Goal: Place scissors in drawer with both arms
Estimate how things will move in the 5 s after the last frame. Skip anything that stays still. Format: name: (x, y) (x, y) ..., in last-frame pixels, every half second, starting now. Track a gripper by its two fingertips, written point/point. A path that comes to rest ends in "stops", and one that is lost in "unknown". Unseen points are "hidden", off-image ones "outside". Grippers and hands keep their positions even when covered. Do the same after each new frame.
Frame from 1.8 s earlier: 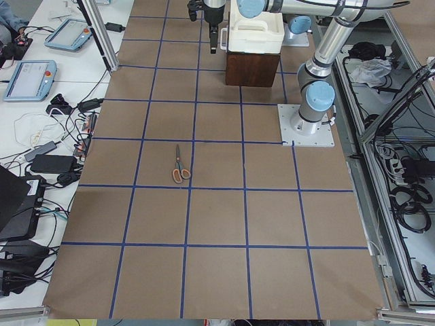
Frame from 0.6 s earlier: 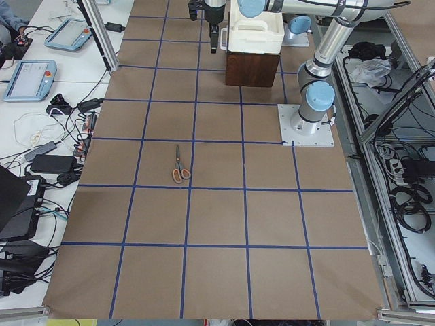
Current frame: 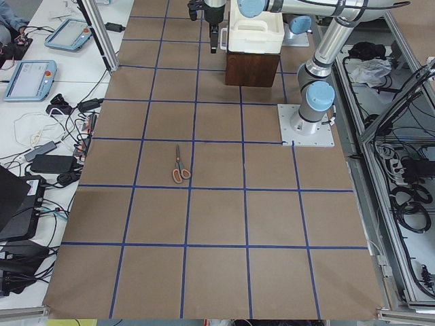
robot's left gripper: (213, 53)/(213, 40) (213, 54)/(214, 40) (211, 46)/(212, 31) (201, 47)/(202, 33) (196, 47)/(199, 32) (203, 53)/(206, 37) (202, 65)/(205, 50) (193, 89)/(207, 78) (177, 113)/(196, 111) (170, 143)/(190, 144) (168, 158)/(187, 159)
robot's right gripper: outside (194, 10)/(209, 4) (195, 27)/(211, 23) (197, 36)/(213, 32) (202, 40)/(217, 36) (206, 41)/(221, 35) (209, 43)/(224, 37) (212, 43)/(226, 37) (213, 44)/(227, 38) stops

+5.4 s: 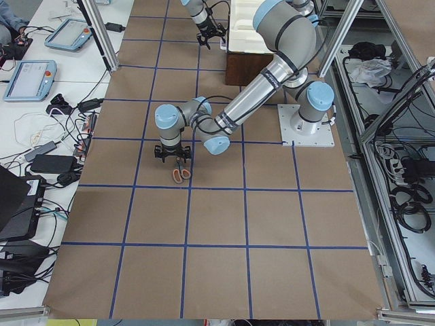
orange-handled scissors: (179, 167) (179, 167) (179, 167) (179, 168) (178, 168) (177, 165) (180, 146) (184, 123) (190, 100) (197, 80) (201, 66)
wooden drawer with white handle: (243, 45) (240, 45) (236, 45) (232, 45) (228, 45) (225, 45) (222, 45) (220, 45) (217, 45) (215, 45) (212, 45)
robot's left gripper: (166, 161)/(185, 161) (167, 161)/(186, 160) (169, 162)/(186, 162) (171, 163)/(186, 163) (175, 164)/(183, 164) (175, 162)/(181, 162) (177, 147)/(183, 147) (180, 126)/(187, 126) (188, 91)/(194, 91) (196, 68)/(203, 68) (198, 64)/(205, 64)
robot's right gripper: (212, 49)/(226, 42) (207, 50)/(221, 44) (202, 49)/(217, 44) (197, 46)/(212, 42) (194, 45)/(208, 41) (190, 46)/(205, 41) (188, 46)/(203, 42) (185, 47)/(200, 43) (183, 46)/(198, 42) stops

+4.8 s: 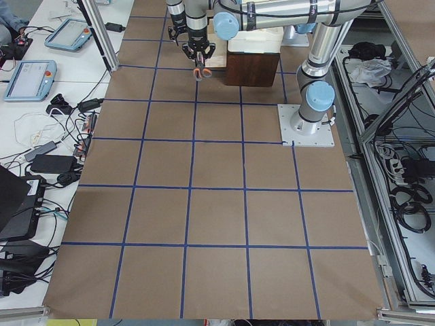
orange-handled scissors: (201, 67) (201, 65) (202, 63) (202, 60) (204, 55) (206, 50) (206, 44) (207, 38) (206, 38) (207, 40) (208, 43)
robot's left gripper: (198, 65)/(205, 65) (198, 64)/(204, 64) (198, 63)/(204, 63) (199, 59)/(206, 59) (199, 57)/(205, 57) (200, 51)/(206, 51) (206, 38)/(212, 38) (205, 35)/(211, 35) (202, 37)/(208, 37) (204, 39)/(210, 39) (206, 42)/(212, 42)
robot's right gripper: (180, 46)/(195, 43) (178, 46)/(193, 42) (176, 45)/(191, 41) (175, 45)/(189, 42) (176, 38)/(191, 35) (176, 21)/(189, 14) (179, 1)/outside outside outside outside outside

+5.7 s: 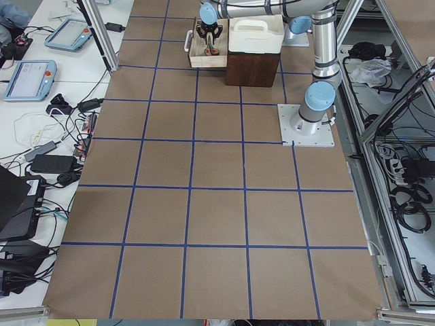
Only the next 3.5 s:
robot's left gripper: (207, 44)/(213, 44) (204, 42)/(215, 43) (203, 29)/(218, 29) (199, 26)/(214, 21) (193, 46)/(202, 34) (196, 57)/(198, 42) (206, 49)/(206, 35) (209, 50)/(209, 36)

